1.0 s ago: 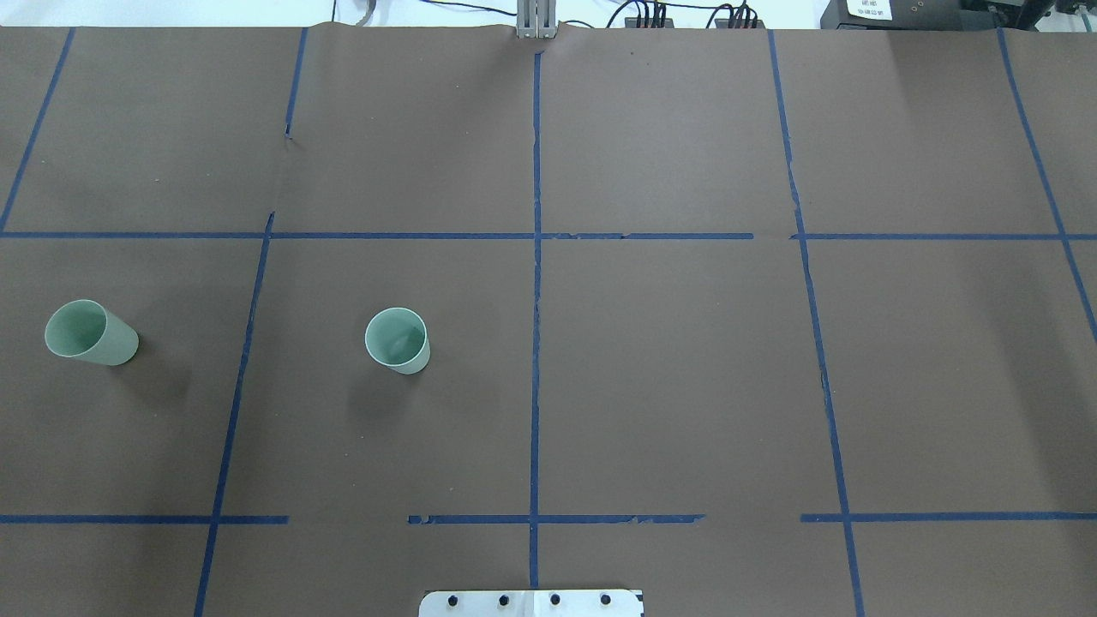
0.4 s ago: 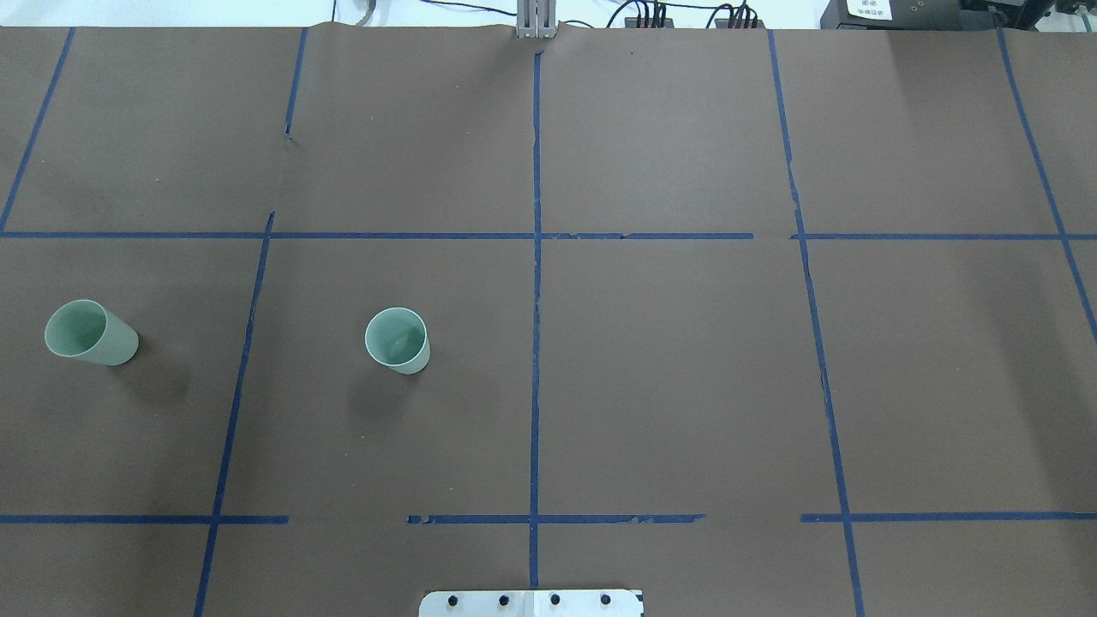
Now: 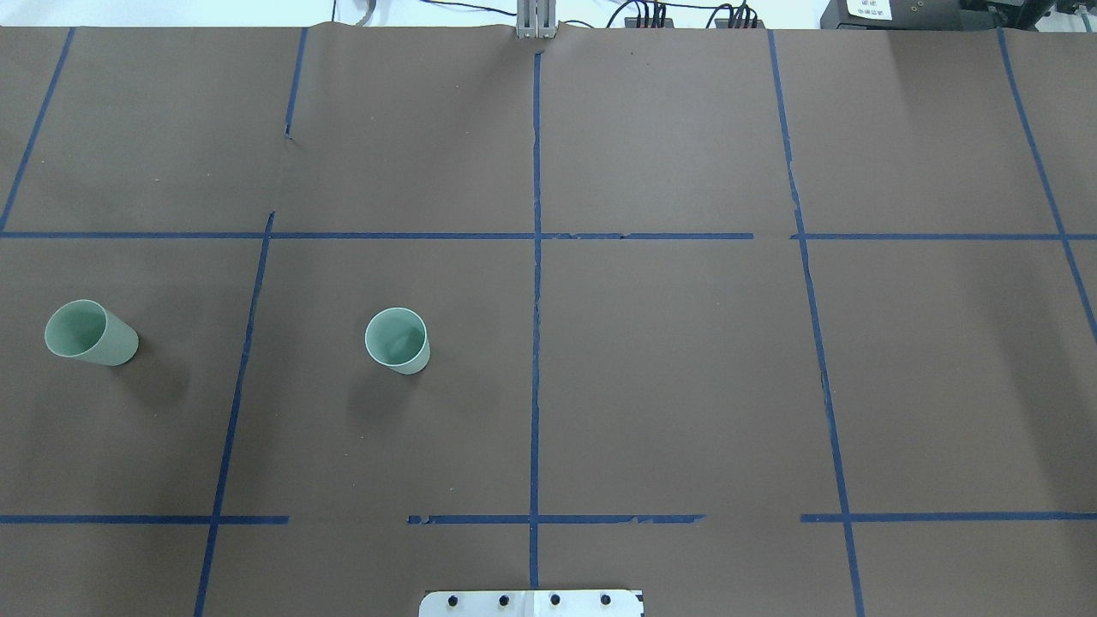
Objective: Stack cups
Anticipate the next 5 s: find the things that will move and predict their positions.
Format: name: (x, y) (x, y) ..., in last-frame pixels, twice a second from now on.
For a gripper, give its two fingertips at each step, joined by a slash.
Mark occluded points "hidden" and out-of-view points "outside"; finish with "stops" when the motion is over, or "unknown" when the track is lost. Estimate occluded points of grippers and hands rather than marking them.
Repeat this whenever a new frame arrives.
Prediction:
light green cup: (91, 333) (91, 333) (91, 333) (91, 333) (93, 330) (111, 301) (193, 246) (304, 259) (376, 295) (383, 311) (392, 328)
black robot gripper: outside outside (46, 298)/(2, 308) (73, 318)/(18, 327) (73, 326)/(45, 331) (84, 299)/(71, 303) (164, 246)/(151, 251) (277, 264)/(264, 270) (351, 304)/(339, 309) (359, 319)/(347, 324) (374, 306)/(322, 328)

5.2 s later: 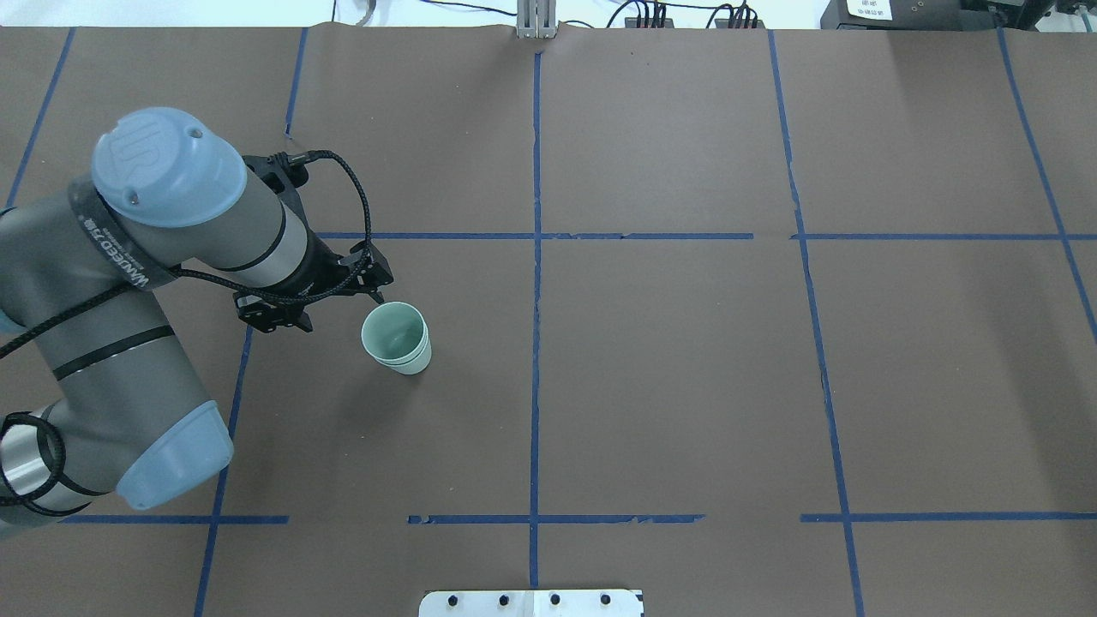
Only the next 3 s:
black robot gripper: (381, 298)/(308, 329) (282, 272)/(200, 282) (151, 245)/(72, 236) outside outside outside outside

